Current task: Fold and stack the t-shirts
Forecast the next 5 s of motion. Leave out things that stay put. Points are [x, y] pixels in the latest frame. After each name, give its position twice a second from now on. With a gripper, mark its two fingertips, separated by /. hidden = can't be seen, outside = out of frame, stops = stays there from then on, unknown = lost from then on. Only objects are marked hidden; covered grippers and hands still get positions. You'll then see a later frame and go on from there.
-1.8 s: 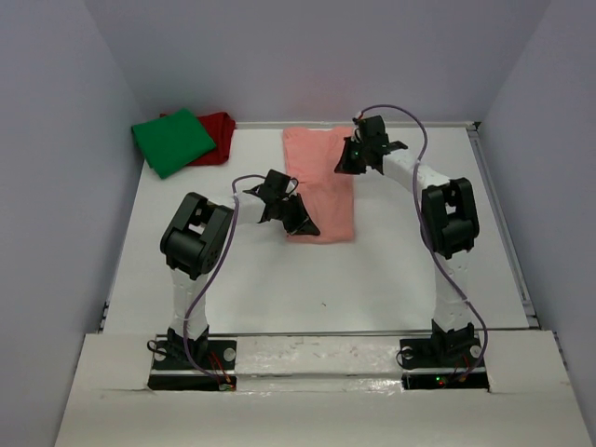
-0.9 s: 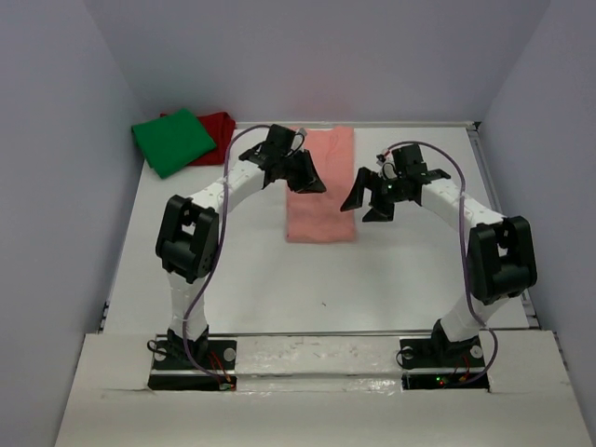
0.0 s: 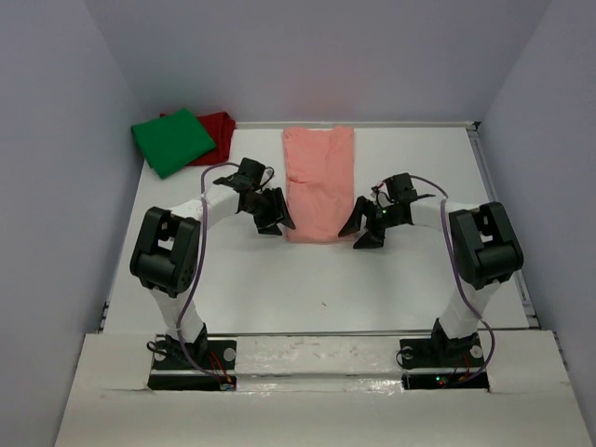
pink t-shirt: [319, 185] [319, 185] [320, 185] [321, 185] [321, 185] [321, 185] [321, 186] [323, 213] [326, 243] [328, 251] [327, 241]
robot's left gripper: [283, 233]/[295, 227] [280, 233]/[292, 227] [277, 239]/[290, 233] [278, 240]/[290, 234] [281, 241]/[294, 235] [289, 236]/[300, 231] [302, 240]/[302, 240] [298, 268]/[298, 268] [288, 303]/[288, 303] [286, 308]/[286, 308] [284, 267]/[284, 267]
robot's right gripper: [339, 235]/[354, 245] [341, 232]/[350, 238] [342, 232]/[353, 239] [351, 239]/[351, 239] [351, 239]/[351, 239] [349, 239]/[349, 239] [349, 239]/[349, 239] [360, 263]/[360, 263] [361, 305]/[361, 305] [368, 313]/[368, 313] [368, 275]/[368, 275]

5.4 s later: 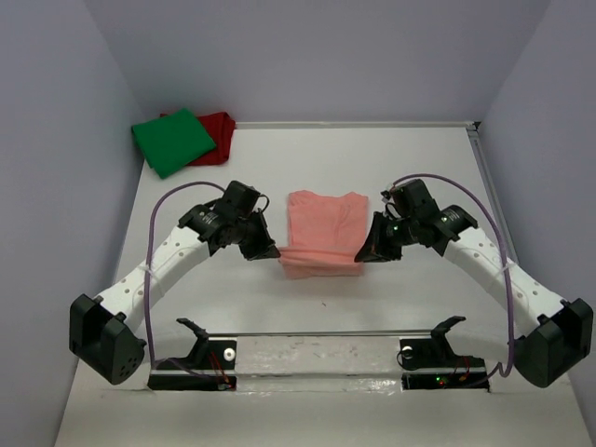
pink t-shirt: [325, 236] [325, 229] [326, 223] [326, 217] [325, 212] [323, 205] [322, 204] [322, 204] [321, 204] stops
robot's left gripper: [278, 253]/[278, 253] [283, 227]/[283, 227] [291, 209]/[291, 209] [289, 197]/[289, 197] [291, 193]/[291, 193] [289, 188]/[289, 188] [287, 187]/[287, 187] stops
robot's right gripper: [359, 259]/[359, 259] [359, 236]/[359, 236] [362, 218]/[362, 218] [359, 202]/[359, 202] [356, 195]/[356, 195] [349, 185]/[353, 187] [346, 167]/[359, 171] [341, 188]/[341, 188] [332, 217]/[332, 217] [329, 220]/[329, 220] [326, 223]/[326, 223]

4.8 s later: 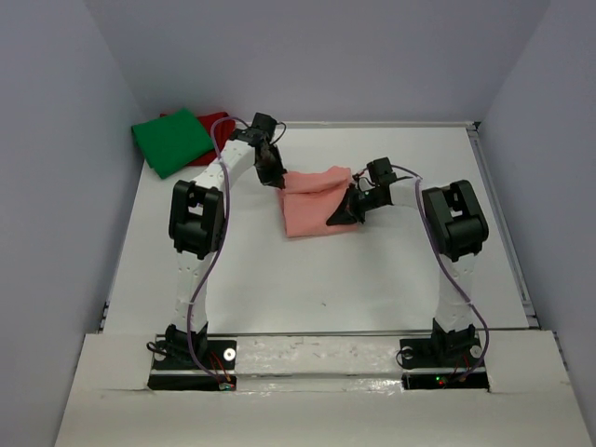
robot's left gripper: [284, 186]/[284, 186] [270, 188]/[284, 183] [280, 174]/[280, 174] [318, 214]/[318, 214] [319, 210]/[319, 210] [315, 202]/[315, 202] [300, 174]/[300, 174] [285, 150]/[285, 150] [289, 180]/[290, 180] [275, 198]/[291, 189] [275, 195]/[290, 185]

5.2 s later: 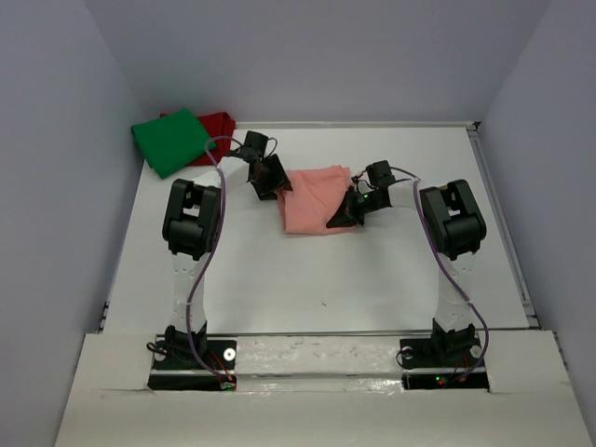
pink t-shirt: [317, 200] [317, 200] [318, 200] [318, 201] [318, 201] [321, 203] [321, 203] [319, 201] [305, 194] [278, 179] [247, 163]
robot's left gripper: [277, 197]/[292, 188] [285, 191]/[285, 191] [285, 191]/[285, 191] [285, 190]/[285, 190] [285, 191]/[285, 191] [287, 191]/[287, 191] [288, 192]/[288, 192] [286, 191]/[286, 191] [278, 184]/[278, 184] [248, 154]/[248, 154] [233, 140]/[233, 140]
robot's right gripper: [328, 227]/[328, 227] [328, 227]/[328, 227] [323, 203]/[324, 203] [310, 178]/[310, 178] [310, 178]/[310, 178] [330, 185]/[330, 185] [367, 179]/[367, 179] [380, 173]/[387, 177] [376, 154]/[386, 160] [373, 159]/[383, 166] [371, 169]/[381, 176]

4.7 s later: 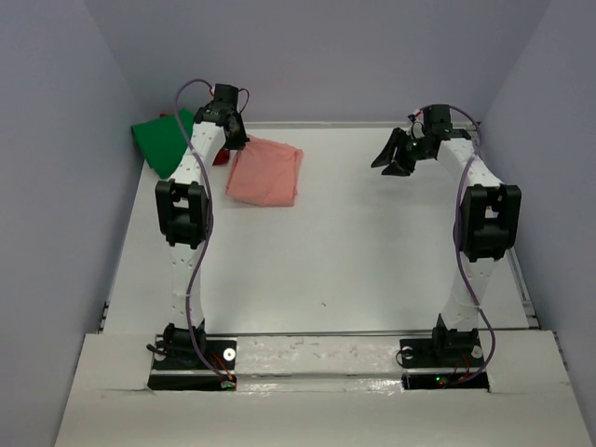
pink t-shirt: [264, 172] [231, 155] [199, 141] [187, 132] [180, 131] [180, 133] [178, 135] stops
robot's left gripper: [242, 147]/[242, 147] [211, 129]/[211, 129] [169, 119]/[169, 119] [151, 110]/[151, 110] [139, 115]/[139, 115] [139, 118]/[139, 118] [123, 128]/[144, 110] [142, 132]/[166, 116] [180, 170]/[208, 155] [163, 192]/[193, 173] unknown
robot's right gripper: [372, 165]/[381, 172] [367, 171]/[377, 178] [356, 180]/[366, 186] [349, 185]/[359, 191] [347, 186]/[358, 192] [346, 188]/[356, 194] [345, 193]/[355, 199] [343, 192]/[353, 198] [349, 191]/[361, 195] [358, 199]/[370, 203] unknown

